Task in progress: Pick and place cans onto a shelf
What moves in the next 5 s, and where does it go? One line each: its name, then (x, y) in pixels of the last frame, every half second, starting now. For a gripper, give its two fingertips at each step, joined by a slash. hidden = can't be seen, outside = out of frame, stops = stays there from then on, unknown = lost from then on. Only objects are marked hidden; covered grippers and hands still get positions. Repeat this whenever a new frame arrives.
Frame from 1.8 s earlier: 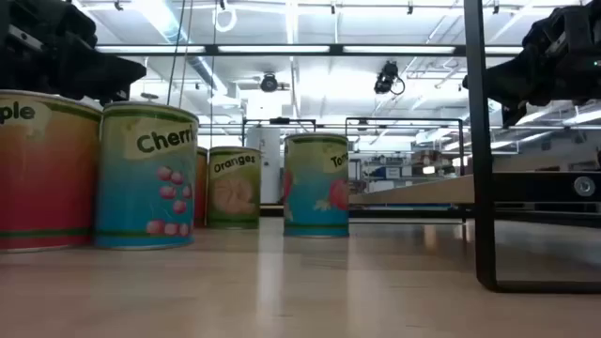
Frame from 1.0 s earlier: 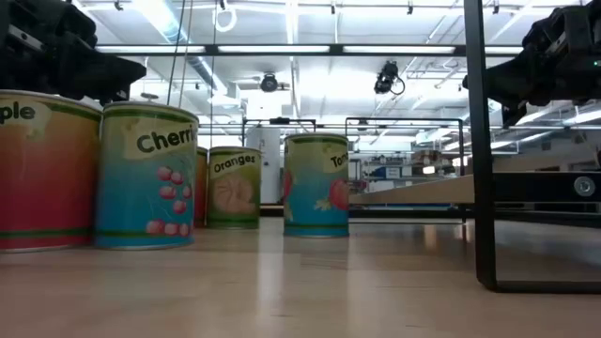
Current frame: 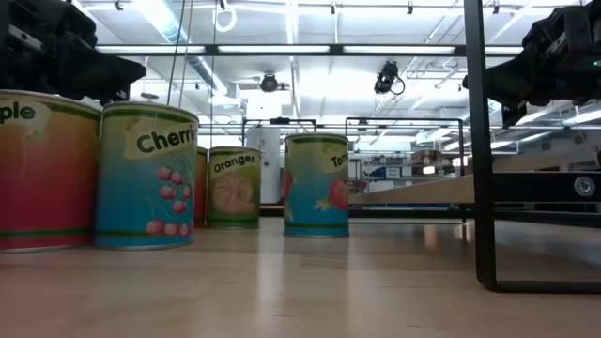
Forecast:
robot's left gripper: (146, 73)/(142, 70) (145, 71)/(142, 67) (143, 20)/(139, 15) (157, 19)/(143, 0) (172, 80)/(162, 62) (151, 136)/(138, 126) (143, 167)/(126, 160) (152, 147)/(133, 142) (117, 122)/(94, 93) (62, 86)/(29, 35) outside
robot's right gripper: (462, 83)/(460, 86) (462, 83)/(460, 86) (462, 82)/(460, 85) (462, 82)/(460, 85) (462, 82)/(460, 85) (462, 65)/(461, 69) (472, 31)/(469, 35) (473, 30)/(465, 42) (474, 24)/(462, 41) (467, 31)/(455, 47) (466, 30)/(455, 46)

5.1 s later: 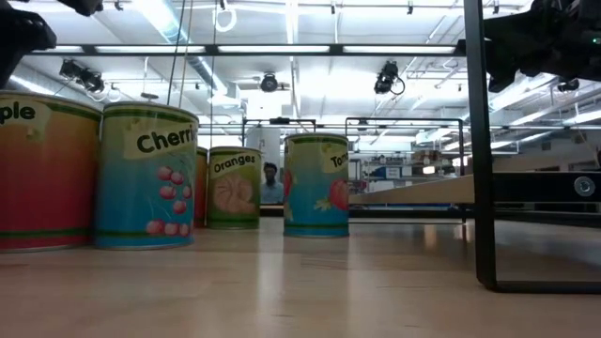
red pineapple can: (36, 171) (36, 171) (45, 172) (46, 170) (46, 170) (64, 116) (235, 57) (354, 92) (382, 99) (401, 97) (404, 98)
blue cherries can: (147, 176) (147, 176) (155, 176) (162, 177) stops
robot's left gripper: outside (24, 133)/outside (16, 163)/outside (50, 164)/outside (73, 163)/(13, 137) (89, 107)/(52, 80) (236, 60)/(241, 37) (346, 92)/(354, 78) (388, 92)/(372, 93) (402, 83)/(375, 93) (406, 84)/(378, 95)
robot's right gripper: (467, 30)/(455, 46) (469, 27)/(456, 45) (472, 23)/(457, 42) (472, 23)/(457, 42) (472, 23)/(457, 42) (472, 23)/(457, 43) (464, 32)/(451, 50) (453, 61)/(446, 73) (443, 88)/(429, 104) (423, 91)/(408, 110) (405, 104)/(393, 119)

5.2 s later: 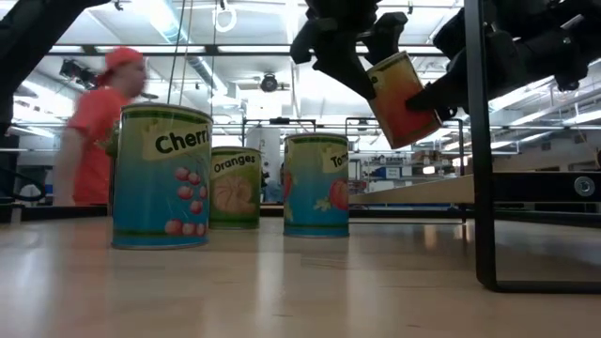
red pineapple can: (402, 100) (411, 99) (433, 114) (445, 111) (446, 100) (447, 108) (444, 118) (445, 131) (450, 146) (455, 161) (453, 161)
robot's left gripper: (404, 85)/(376, 96) (408, 76)/(386, 91) (377, 85)/(368, 98) (372, 63)/(370, 64) outside (276, 6)/outside (253, 31)/outside (252, 50)/(250, 19) (252, 51)/(251, 17) (251, 54)/(250, 20) (251, 55)/(250, 22)
robot's right gripper: (401, 106)/(390, 118) (416, 101)/(403, 114) (445, 126)/(428, 135) (455, 125)/(437, 133) (444, 88)/(433, 100) (449, 106)/(437, 121) (448, 124)/(439, 136) (442, 151)/(441, 160) (438, 162)/(441, 171) (438, 160)/(440, 170) (435, 145)/(433, 157)

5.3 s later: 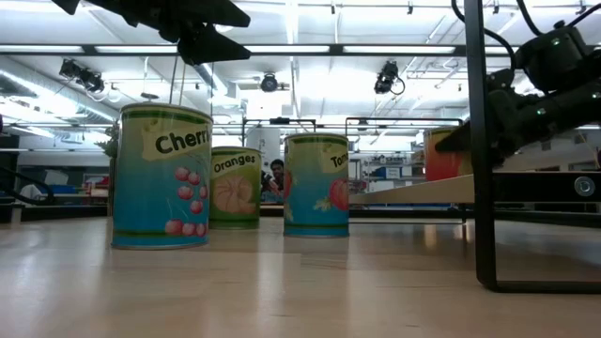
red pineapple can: (452, 161) (452, 161) (445, 157) (436, 154) (433, 153) (437, 152) (443, 152) (447, 155) (451, 157) (440, 149) (445, 151)
robot's left gripper: (251, 55)/(250, 22) (251, 55)/(250, 23) (251, 55)/(250, 22) (250, 56)/(249, 24) (250, 56)/(250, 23) (250, 58)/(249, 26) (249, 59)/(249, 27) (249, 59)/(249, 27) (248, 62)/(252, 27) (247, 69)/(256, 40) (246, 68)/(254, 36)
robot's right gripper: (433, 148)/(438, 163) (437, 151)/(448, 164) (432, 141)/(443, 154) (426, 123)/(429, 127) (417, 99)/(407, 106) (429, 129)/(397, 130) (447, 150)/(419, 147) (440, 152)/(435, 155) (436, 157)/(452, 158) (415, 144)/(433, 146) (423, 150)/(440, 149)

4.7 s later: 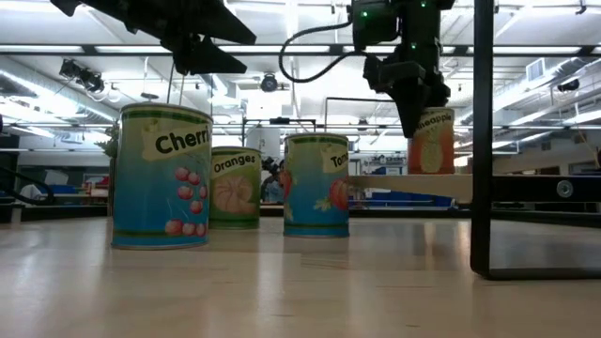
red pineapple can: (431, 144) (454, 156) stops
robot's left gripper: (247, 70)/(256, 40) (246, 66)/(252, 33) (245, 66)/(251, 33) (245, 66)/(251, 33) (244, 68)/(250, 36) (244, 69)/(250, 36) (244, 68)/(250, 39) (237, 78)/(239, 54) (240, 72)/(242, 43) stops
robot's right gripper: (408, 137)/(424, 139) (431, 156)/(448, 154) (438, 165)/(456, 162) (435, 161)/(453, 159) (431, 139)/(449, 140) (416, 128)/(435, 129) (401, 117)/(416, 120) (414, 96)/(423, 104) (436, 134)/(430, 122) (426, 149)/(432, 132) (426, 129)/(430, 115)

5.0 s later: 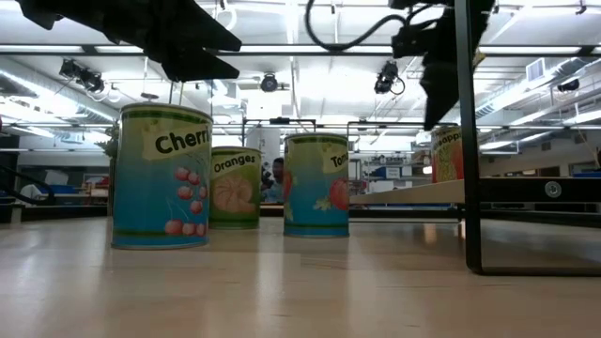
red pineapple can: (454, 159) (455, 160) (455, 160) (455, 160) (455, 160) (453, 160) (453, 160) (442, 161) stops
robot's right gripper: (426, 129)/(430, 115) (450, 139)/(443, 114) (447, 139)/(441, 114) (488, 142)/(476, 115) (484, 153)/(474, 122) (467, 152)/(461, 121) (466, 151)/(459, 120) (442, 151)/(440, 121) (413, 134)/(415, 107) (389, 145)/(394, 118) (411, 151)/(413, 123)

